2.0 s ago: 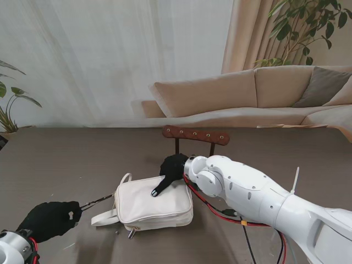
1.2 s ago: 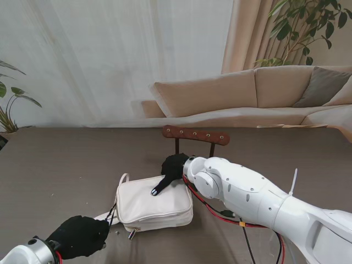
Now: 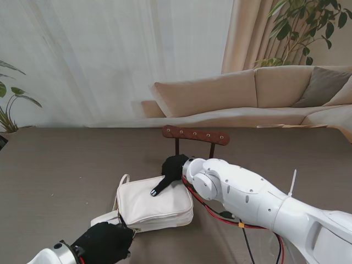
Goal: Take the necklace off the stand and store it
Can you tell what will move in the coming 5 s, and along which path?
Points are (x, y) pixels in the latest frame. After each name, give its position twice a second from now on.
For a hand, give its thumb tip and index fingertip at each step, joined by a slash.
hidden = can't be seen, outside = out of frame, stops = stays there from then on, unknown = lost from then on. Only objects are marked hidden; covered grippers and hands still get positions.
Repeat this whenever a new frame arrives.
white zippered pouch: (155, 204) (155, 205) (156, 205) (158, 204) (159, 204) stops
left hand: (129, 255)/(130, 236) (144, 249)/(143, 233) (138, 240)/(138, 226) (131, 224)/(130, 212) (135, 219)/(133, 207) (144, 231)/(142, 218) (150, 230)/(149, 217) (146, 219)/(145, 207) (138, 204)/(137, 193) (135, 202)/(134, 191) (132, 199)/(131, 187)
right hand: (152, 194)/(163, 174) (154, 196)/(163, 175) (159, 195)/(164, 175) (164, 195)/(169, 176) (165, 196)/(170, 177) (164, 195)/(169, 176) (164, 195)/(170, 176) (167, 197)/(174, 179) (169, 206)/(176, 187) (169, 199)/(171, 180) (157, 203)/(154, 186)

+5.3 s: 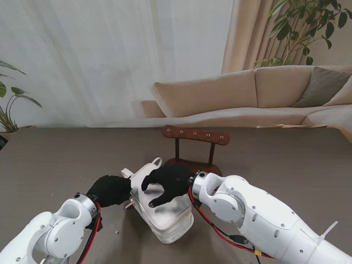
left hand: (130, 197)/(129, 185) (116, 197)/(115, 186) (105, 207)/(106, 195) (92, 221)/(95, 209) (92, 232)/(96, 218) (88, 233)/(93, 218) (91, 239)/(92, 208) (94, 235)/(97, 216) (101, 218)/(99, 213) (105, 218)/(104, 210) (105, 215)/(105, 209)
right hand: (150, 205)/(144, 190) (156, 203)/(149, 189) (156, 202)/(149, 190) (157, 200)/(148, 190) (158, 199)/(149, 190) stops

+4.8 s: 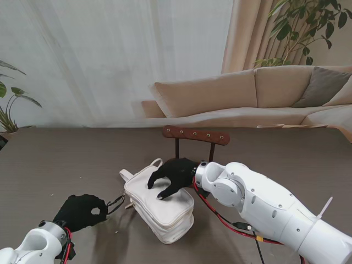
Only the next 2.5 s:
left hand: (107, 217)/(106, 211) (102, 211)/(102, 204) (112, 205)/(114, 188) (124, 195)/(124, 174) (129, 185)/(129, 161) (136, 179)/(134, 154)
right hand: (159, 197)/(150, 188) (158, 199)/(150, 188) (159, 199)/(150, 188) (161, 197)/(153, 185) (161, 186)/(156, 170) (177, 173)/(174, 159)

